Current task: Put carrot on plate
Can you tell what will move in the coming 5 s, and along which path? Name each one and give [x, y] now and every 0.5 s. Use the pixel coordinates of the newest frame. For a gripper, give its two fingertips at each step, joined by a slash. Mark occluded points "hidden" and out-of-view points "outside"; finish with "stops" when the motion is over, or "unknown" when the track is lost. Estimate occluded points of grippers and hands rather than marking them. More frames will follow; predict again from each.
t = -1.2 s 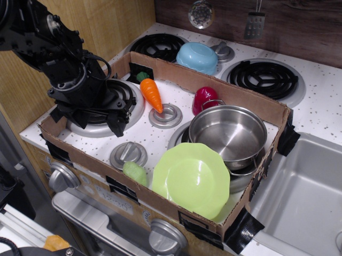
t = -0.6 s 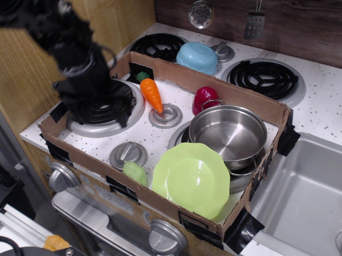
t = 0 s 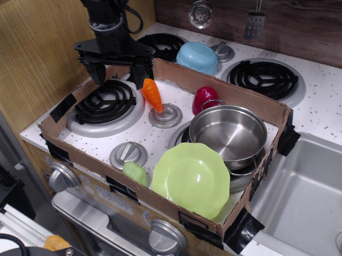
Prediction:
orange toy carrot: [151, 93] [151, 93] [151, 93] [152, 93] [143, 90] [134, 85] [150, 82] [170, 99] [191, 113] [193, 134] [191, 157]
black robot gripper: [100, 85]/[139, 89] [121, 79]/[156, 81] [129, 85]/[161, 85] [137, 90]/[161, 88] [131, 87]/[154, 86] [121, 80]/[146, 81] [132, 74]/[158, 74] [149, 89]/[175, 88] [166, 102]/[192, 98] [168, 124]/[194, 116] [165, 148]/[190, 138]

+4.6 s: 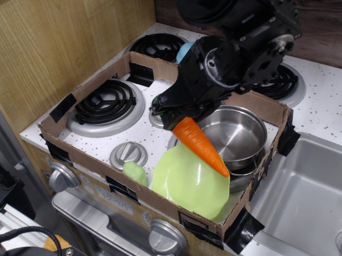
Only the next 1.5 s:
orange toy carrot: [193, 138] [191, 161] [175, 179] [164, 187]
black robot gripper: [168, 128]/[194, 120] [164, 153]/[189, 143] [162, 162]/[193, 149] [158, 162]/[197, 146]

